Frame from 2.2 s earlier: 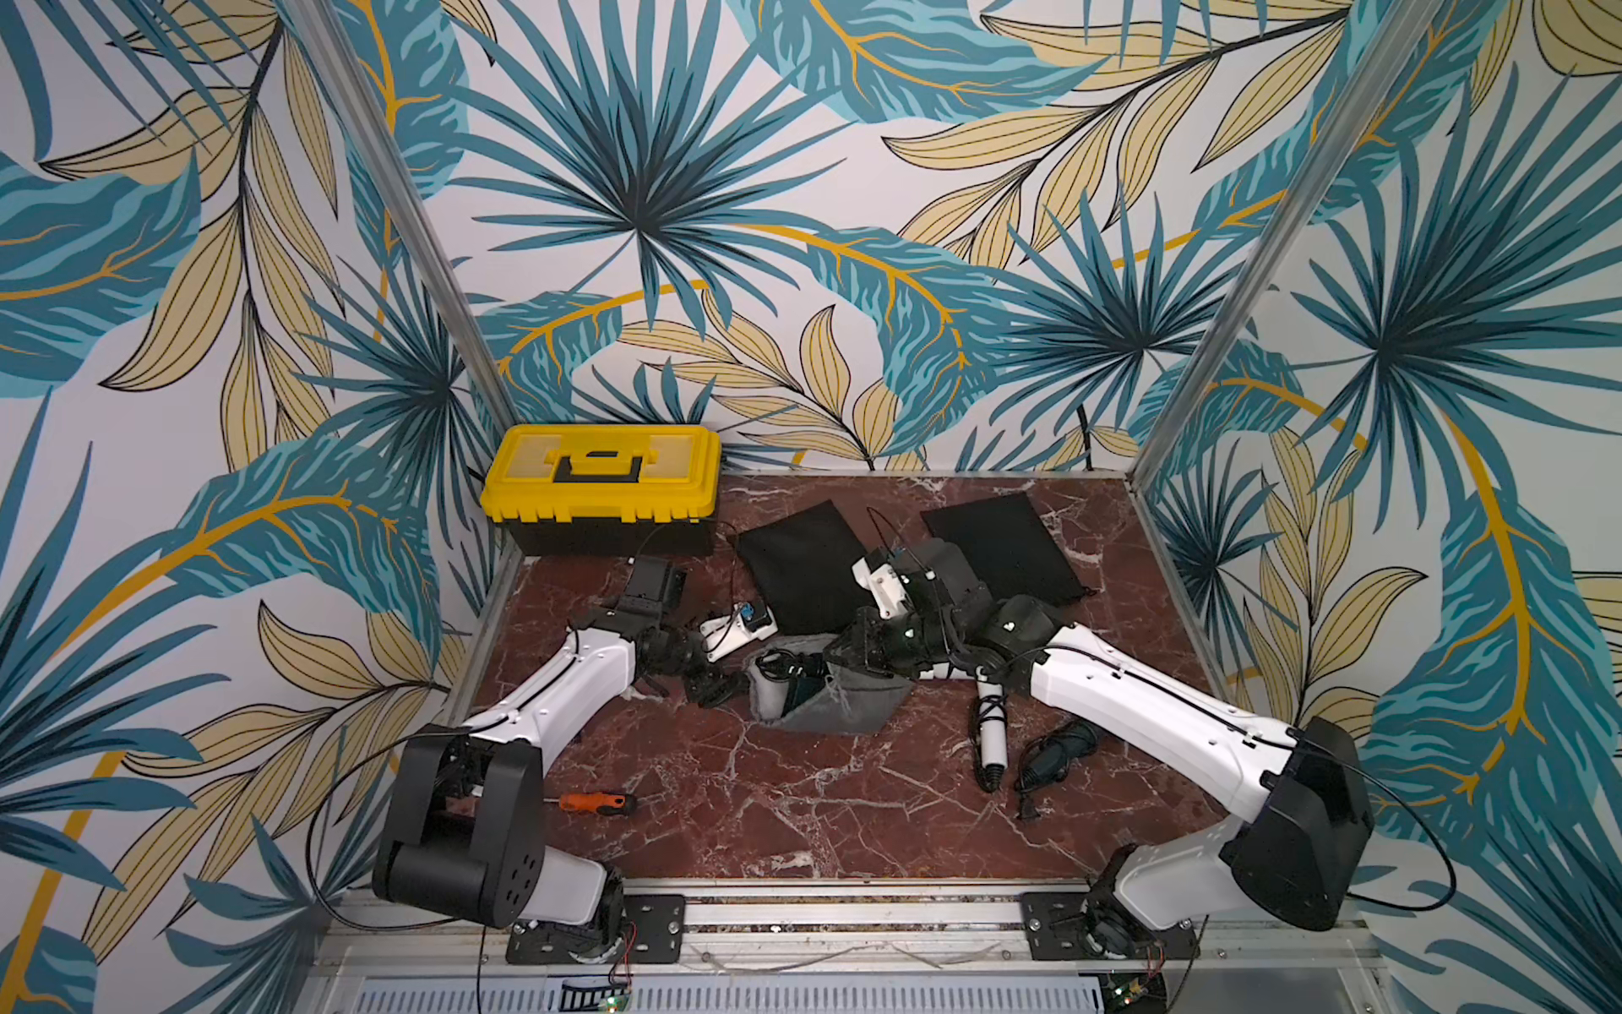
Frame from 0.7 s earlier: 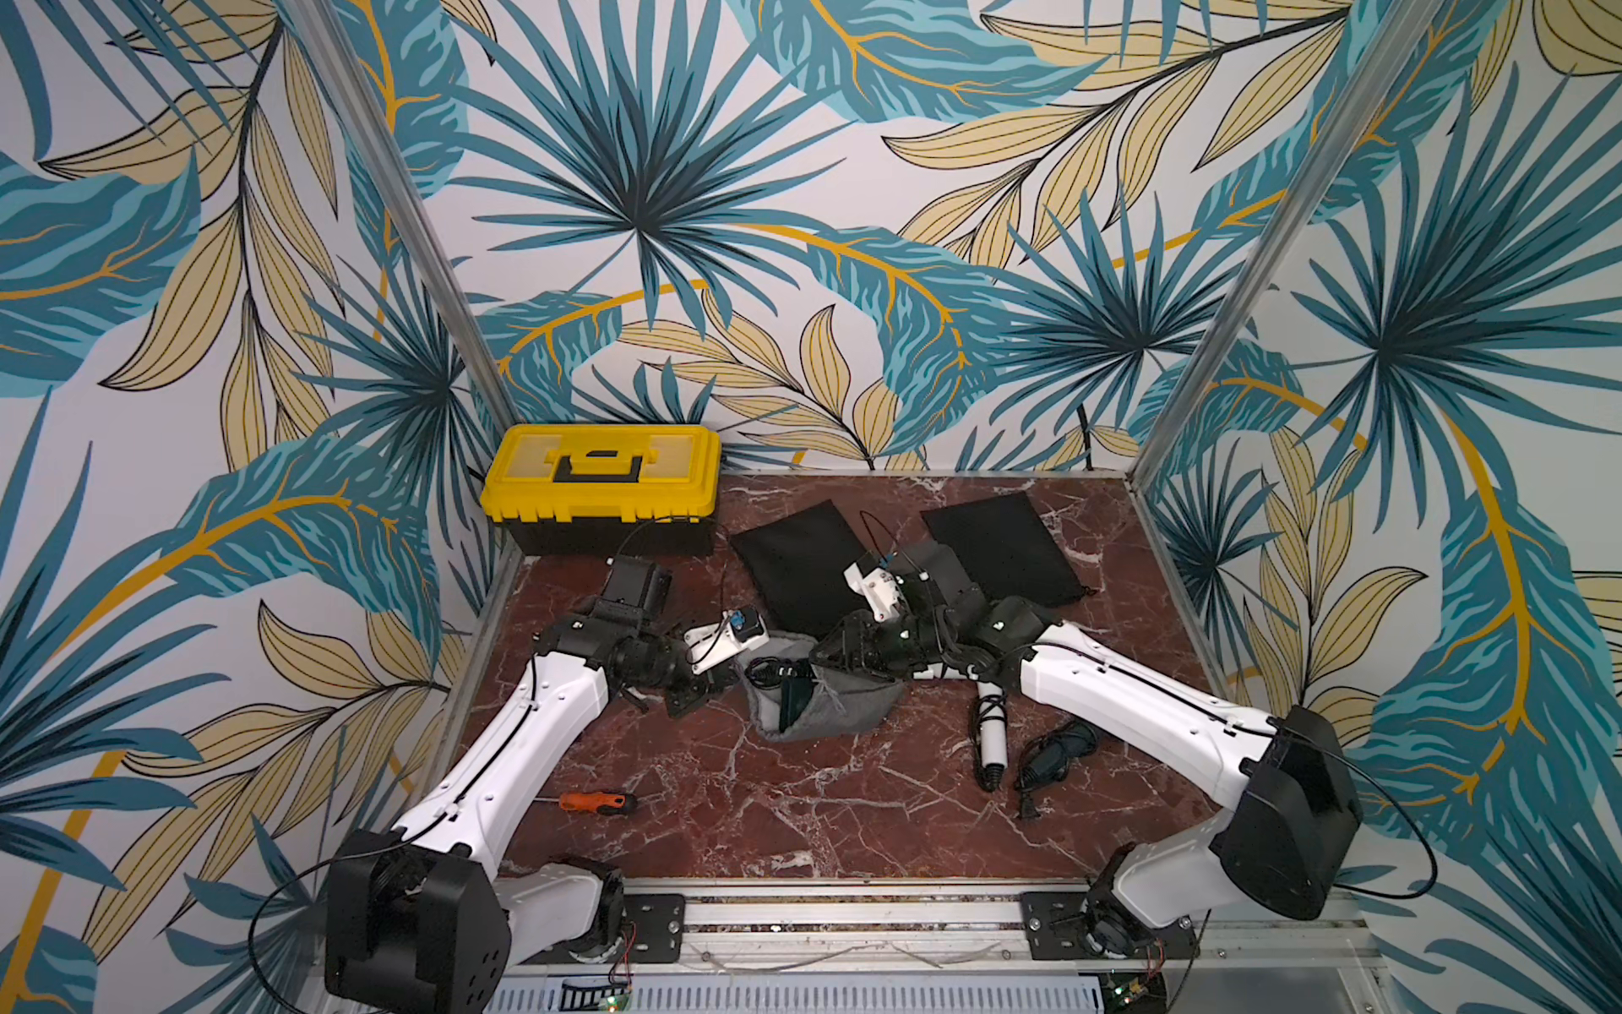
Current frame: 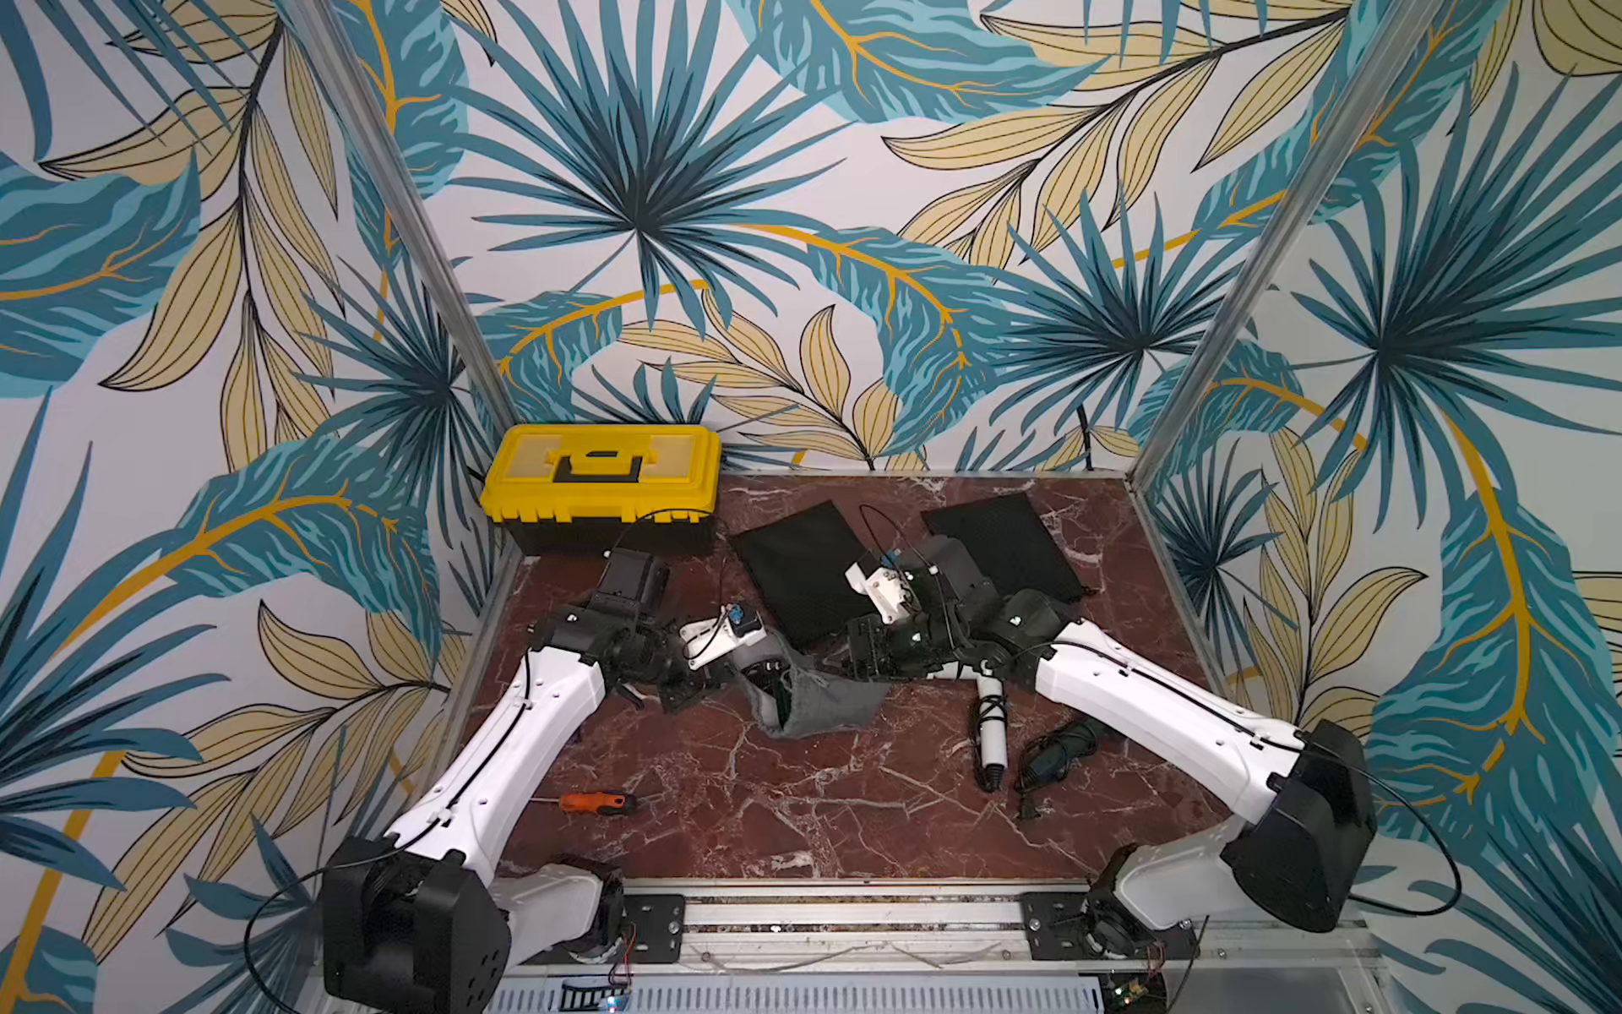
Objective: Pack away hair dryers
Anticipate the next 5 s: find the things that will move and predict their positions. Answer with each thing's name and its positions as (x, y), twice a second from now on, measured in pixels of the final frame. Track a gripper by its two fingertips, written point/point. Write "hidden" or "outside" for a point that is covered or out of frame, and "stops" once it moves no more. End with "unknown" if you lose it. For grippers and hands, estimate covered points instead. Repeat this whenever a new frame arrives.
grey drawstring bag: (811, 687) (811, 687) (811, 687) (811, 685) (812, 681) (812, 677) (805, 664) (801, 651) (793, 654) (762, 653) (699, 633)
robot's left gripper: (732, 679)/(732, 680) (732, 680)/(732, 680) (732, 679)/(732, 679) (731, 679)/(731, 679) (720, 670)/(720, 670) (695, 663)/(695, 663) (651, 616)/(651, 616) (617, 590)/(617, 590) (615, 591)/(615, 591) (602, 539)/(602, 539) (594, 472)/(594, 472)
robot's right gripper: (813, 659)/(837, 659) (799, 673)/(820, 670) (808, 681)/(818, 679) (827, 673)/(827, 673) (875, 615)/(875, 615) (941, 585)/(941, 585) (996, 578)/(996, 578) (1030, 592)/(1030, 592) (1035, 603)/(1035, 603) (986, 598)/(986, 598) (879, 556)/(879, 556)

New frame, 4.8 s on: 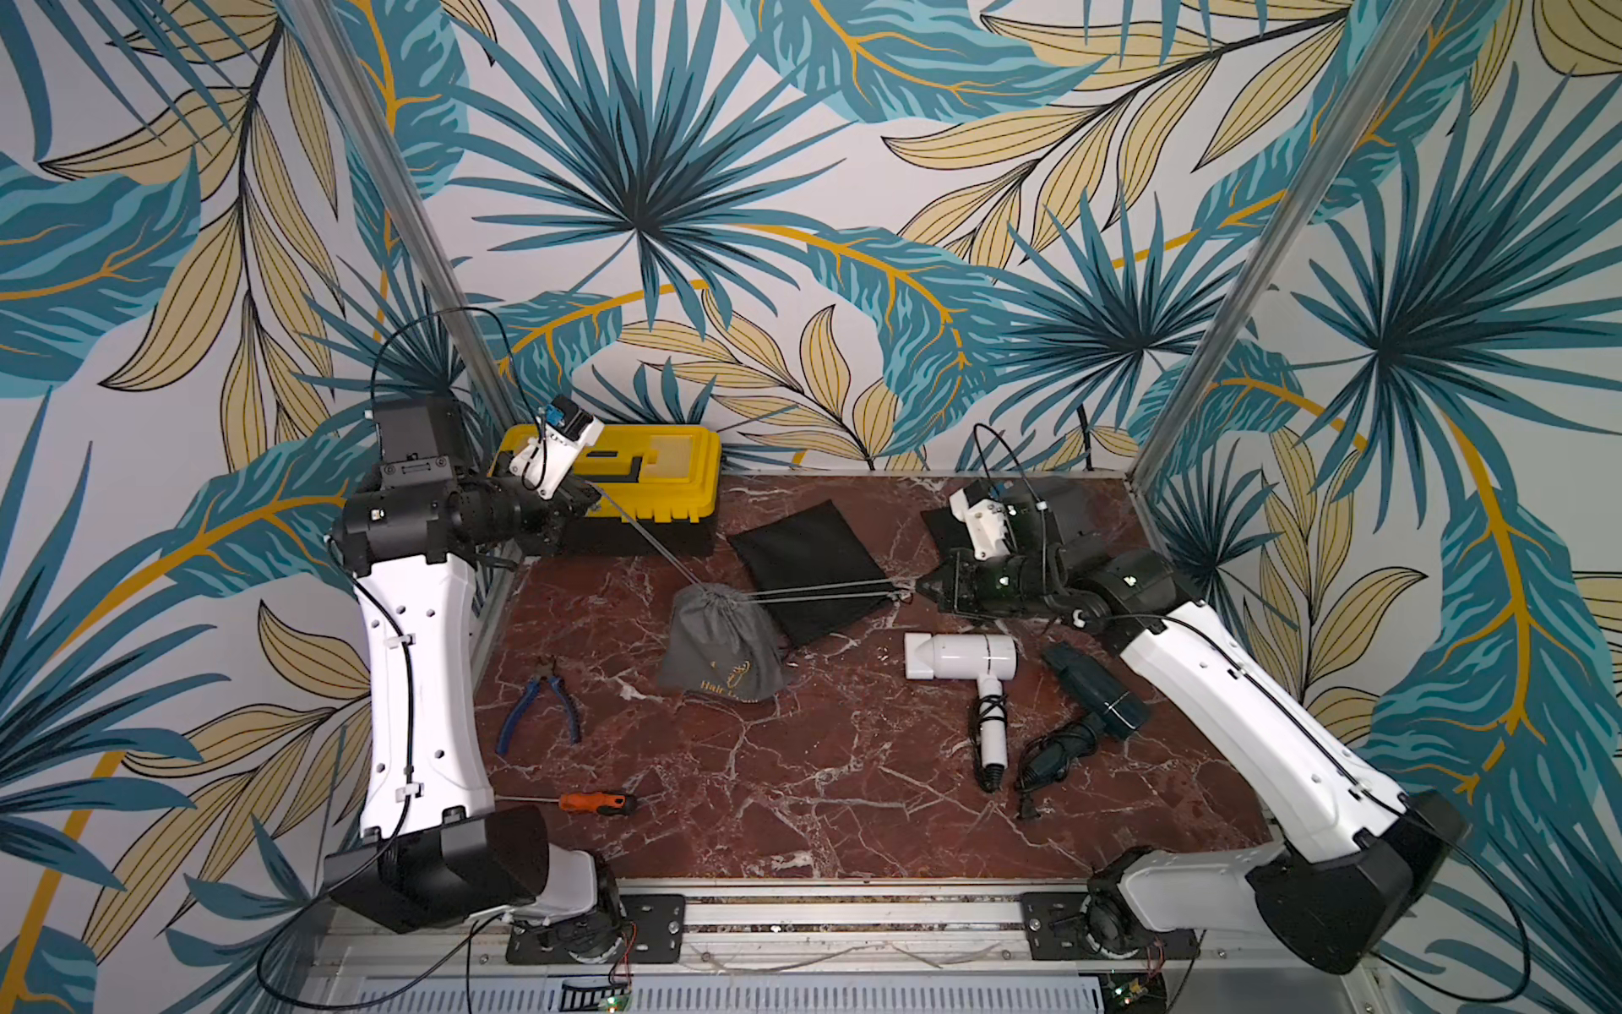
grey drawstring bag: (722, 646) (664, 612) (653, 599) (672, 600) (681, 599) (680, 600) (687, 612) (695, 626) (719, 708) (715, 712) (679, 586)
robot's left gripper: (601, 496)/(601, 496) (581, 438)/(581, 438) (616, 523)/(616, 523) (660, 609)/(660, 609) (653, 626)/(653, 626) (647, 633)/(647, 633) (638, 660)/(638, 660) (659, 592)/(659, 592) (648, 581)/(648, 582) (639, 527)/(639, 527) (637, 487)/(637, 487)
robot's right gripper: (918, 578)/(918, 578) (839, 516)/(839, 516) (834, 555)/(834, 555) (858, 627)/(858, 627) (823, 639)/(823, 639) (770, 657)/(770, 657) (803, 752)/(803, 752) (850, 750)/(850, 750) (885, 720)/(885, 720) (843, 569)/(843, 569) (830, 544)/(830, 544)

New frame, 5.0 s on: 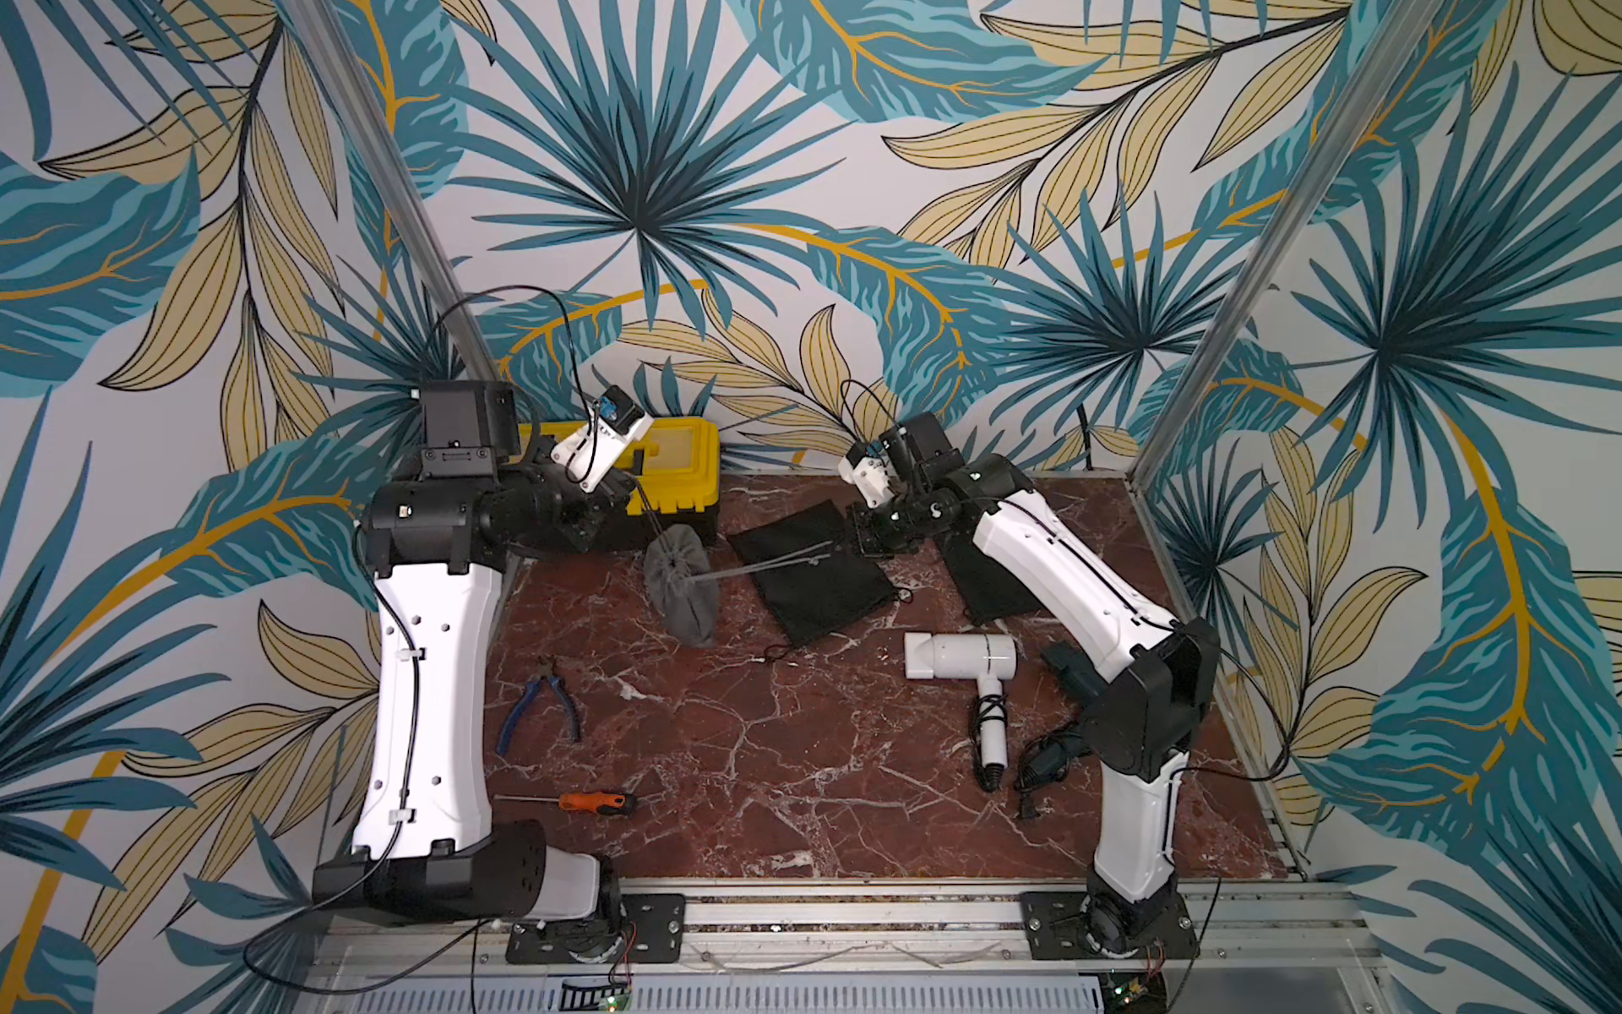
grey drawstring bag: (679, 586) (696, 619) (706, 612) (725, 621) (738, 649) (740, 646) (715, 660) (689, 674) stops
black drawstring pouch: (811, 570) (811, 570) (811, 570) (811, 570) (811, 573) (806, 575) (799, 592) (791, 609) stops
robot's left gripper: (637, 487)/(637, 487) (658, 618)/(658, 618) (672, 631)/(672, 631) (680, 575)/(680, 575) (708, 567)/(732, 594) (671, 542)/(720, 588) (664, 557)/(718, 599) (667, 557)/(720, 599) (708, 562)/(754, 599) (749, 577)/(787, 621) (751, 576)/(787, 623)
robot's right gripper: (830, 544)/(830, 544) (844, 625)/(844, 625) (810, 660)/(811, 660) (764, 701)/(764, 701) (784, 754)/(808, 749) (812, 608)/(834, 612) (773, 631)/(786, 634) (759, 656)/(784, 656) (894, 653)/(933, 653) (976, 726)/(1024, 733) (956, 720)/(1000, 731)

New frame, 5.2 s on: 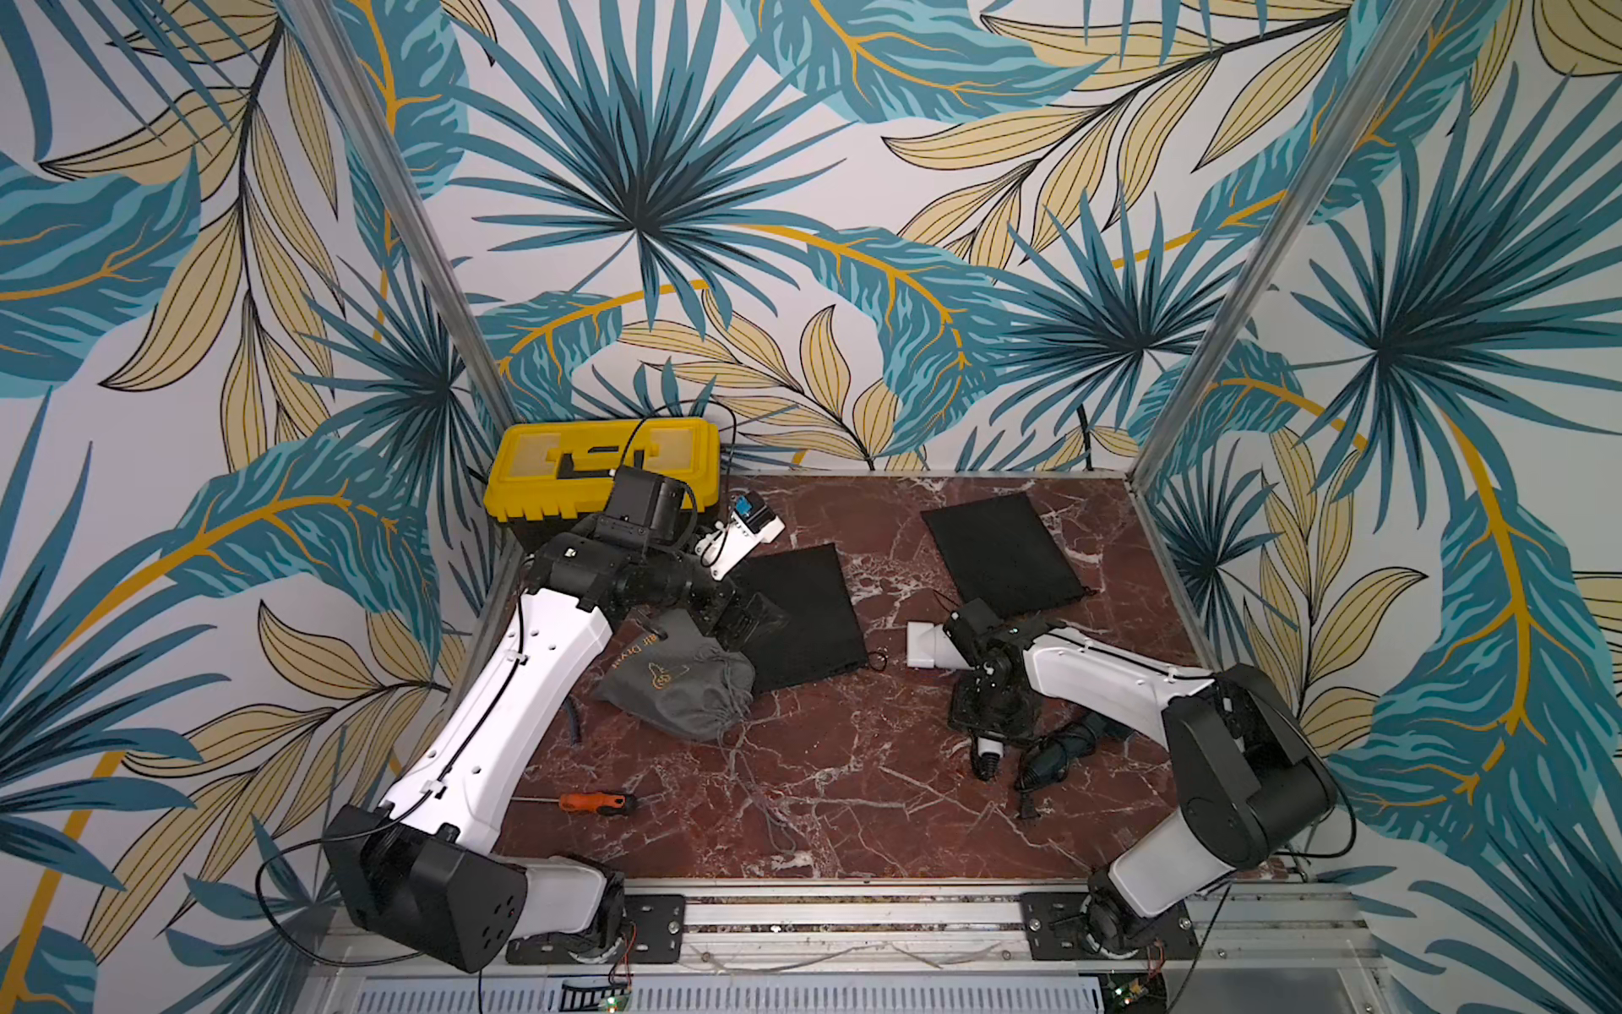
white hair dryer: (973, 677) (975, 651) (921, 614) (886, 611) (860, 617) (834, 622) (827, 628) (825, 639) (823, 649) stops
robot's left gripper: (750, 576)/(787, 623) (745, 565)/(786, 609) (759, 490)/(799, 537) (786, 526)/(808, 571) (805, 577)/(822, 620) (810, 612)/(818, 642) (811, 620)/(819, 644) (807, 645)/(818, 658) (810, 638)/(817, 661) (822, 658)/(825, 684) (820, 666)/(822, 691)
robot's right gripper: (956, 725)/(997, 733) (970, 715)/(990, 719) (928, 669)/(949, 662) (914, 664)/(934, 650) (886, 660)/(905, 643) (890, 646)/(910, 628) (881, 658)/(900, 640) (866, 694)/(885, 676) (890, 709)/(930, 668) (897, 724)/(932, 688) (884, 737)/(896, 721)

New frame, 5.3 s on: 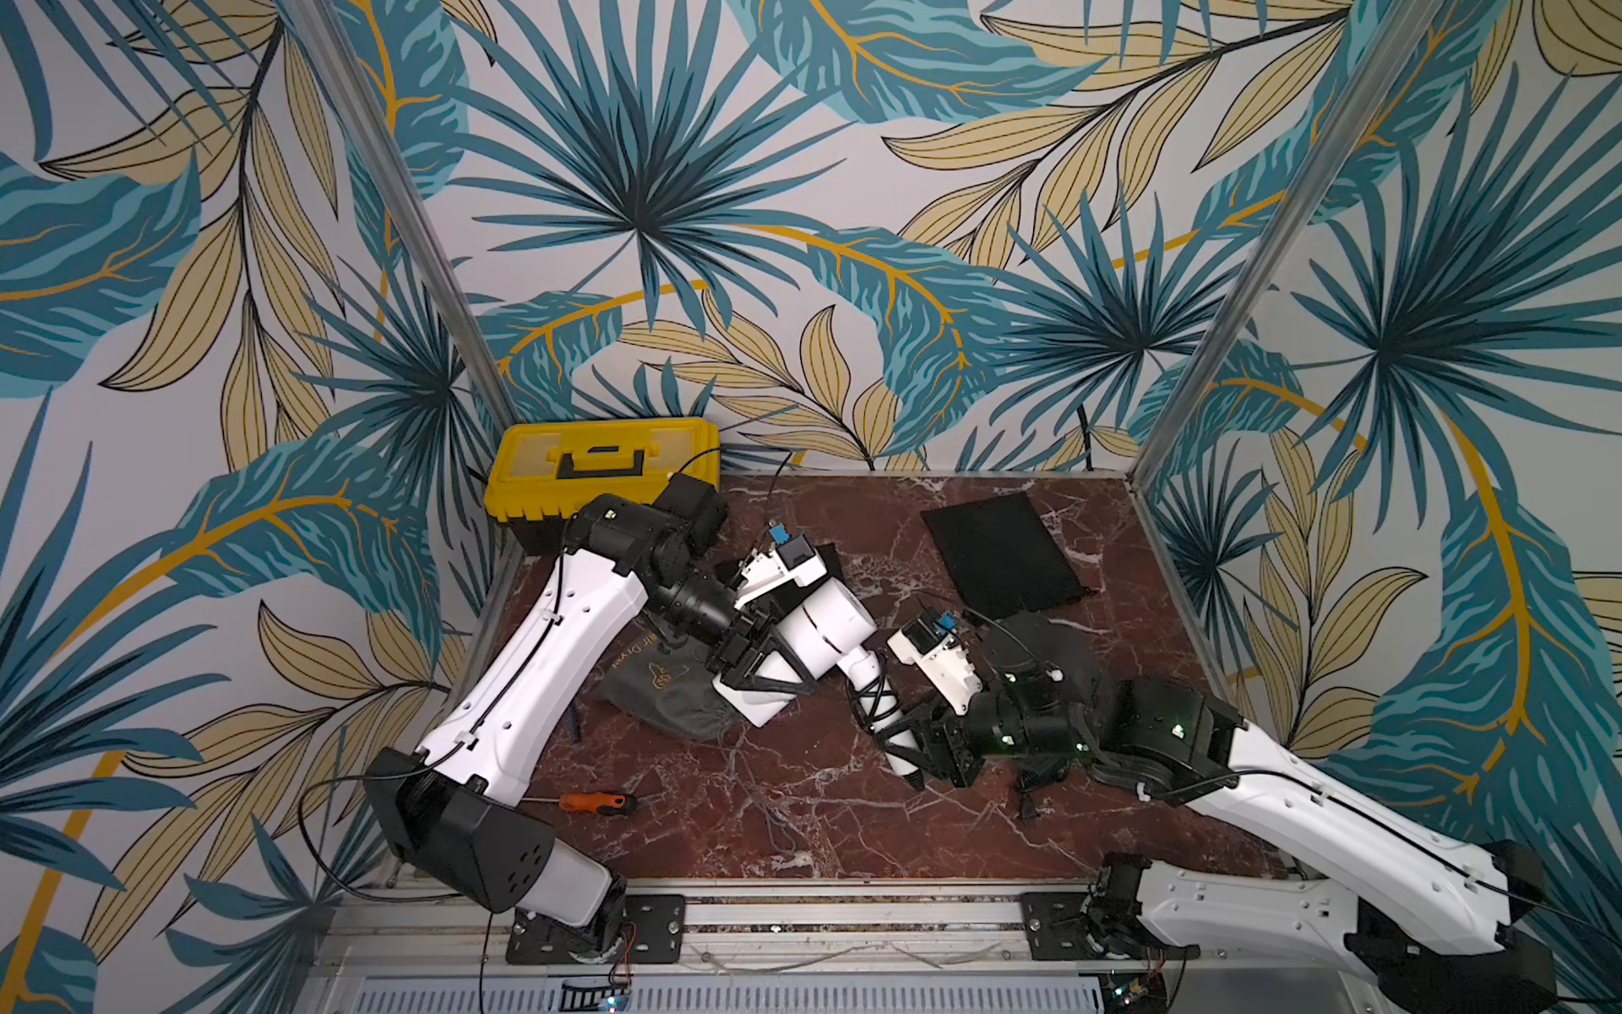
white hair dryer: (821, 664) (798, 627) (777, 586) (787, 582) (793, 584) (795, 585) (796, 583) (796, 580) (797, 584) (798, 588) (821, 587)
robot's left gripper: (812, 662)/(816, 686) (797, 620)/(805, 643) (788, 589)/(802, 607) (799, 588)/(806, 598) (804, 586)/(805, 593) (810, 590)/(808, 597) stops
robot's right gripper: (873, 734)/(885, 718) (804, 680)/(817, 672) (772, 622)/(785, 619) (792, 644)/(816, 631) (817, 676)/(840, 654) (808, 655)/(833, 635) (793, 640)/(812, 627) (797, 630)/(809, 622) stops

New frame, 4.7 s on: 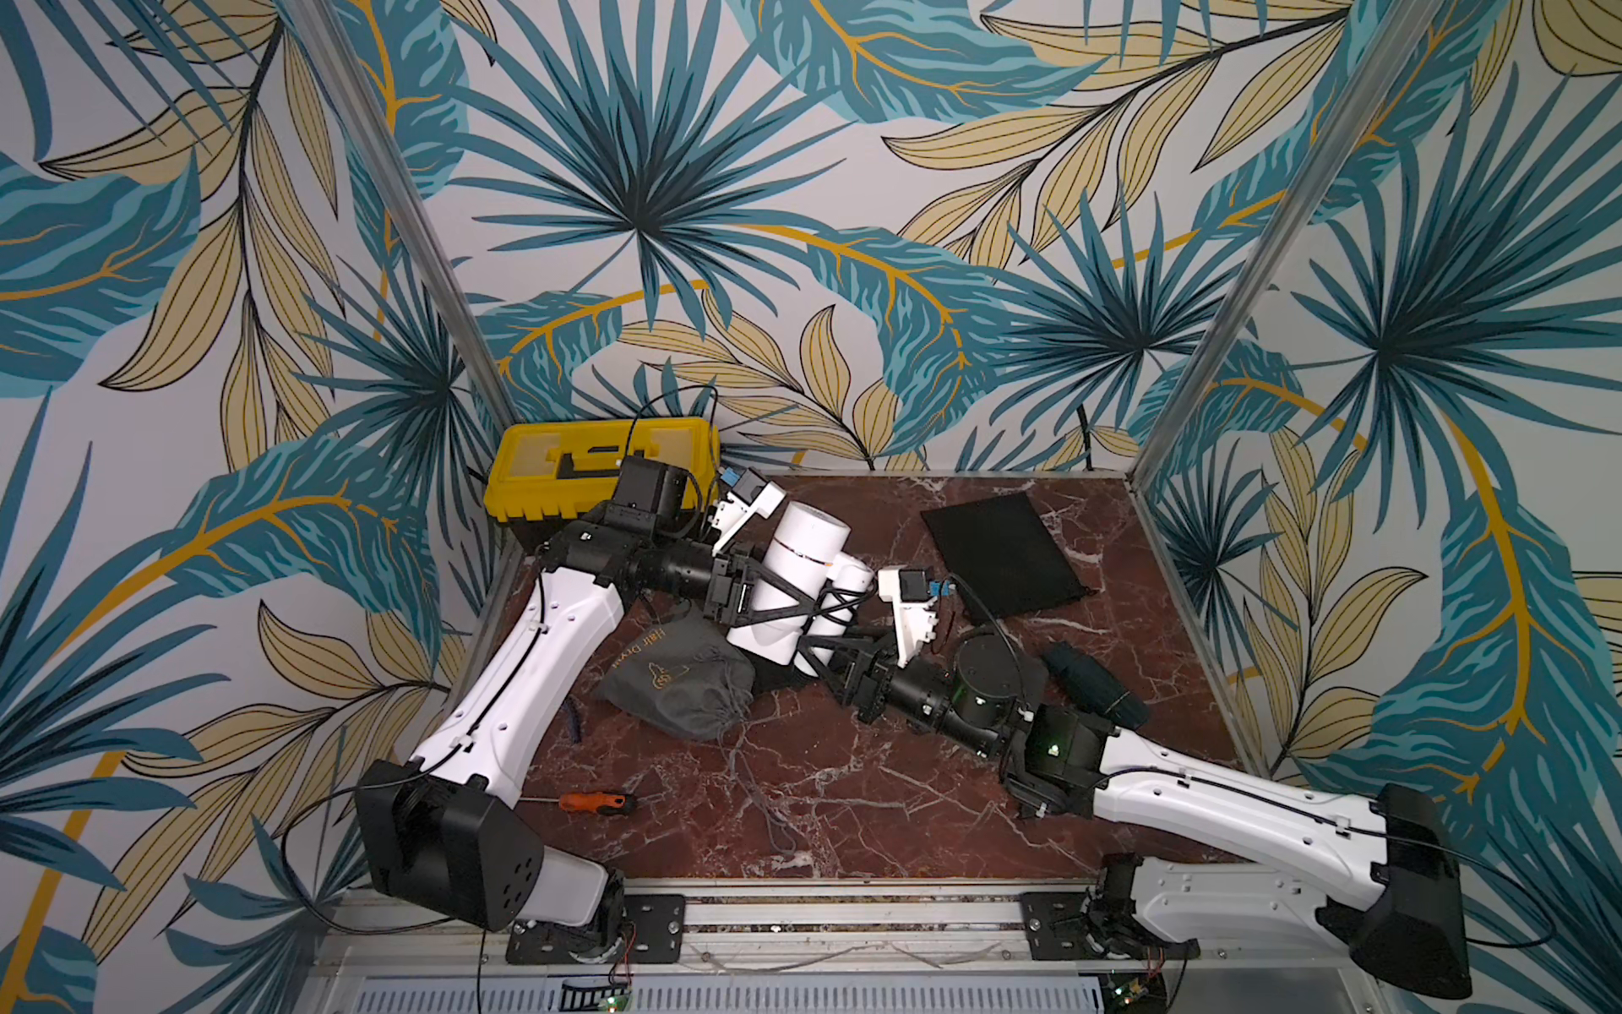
grey drawstring bag: (679, 674) (679, 674) (679, 674) (679, 674) (679, 674) (679, 674) (679, 674) (685, 673) (715, 664) (740, 656) (755, 651)
black drawstring pouch: (788, 616) (788, 616) (788, 616) (788, 616) (788, 616) (788, 615) (784, 612) (785, 606) (819, 593) (842, 587) (857, 583)
white hair dryer: (798, 588) (836, 587) (874, 586) (944, 599) (1021, 617) (1052, 624) (1052, 624) (1047, 624) (1026, 629) (963, 641) (925, 649)
robot's left gripper: (816, 595)/(813, 606) (817, 594)/(814, 610) (800, 588)/(811, 602) (800, 603)/(836, 645) (819, 638)/(844, 684) (828, 643)/(845, 675) (831, 646)/(842, 670) (835, 658)/(835, 658) (849, 587)/(849, 587) (874, 547)/(874, 547) (886, 558)/(886, 558)
robot's right gripper: (799, 634)/(818, 622) (806, 628)/(819, 621) (857, 618)/(873, 614) (993, 641)/(1014, 644) (1042, 658)/(1063, 662) (1040, 661)/(1062, 664) (1041, 661)/(1063, 664) (1041, 662)/(1063, 665) (1021, 667)/(1044, 667) (954, 672)/(976, 671) (915, 686)/(937, 683)

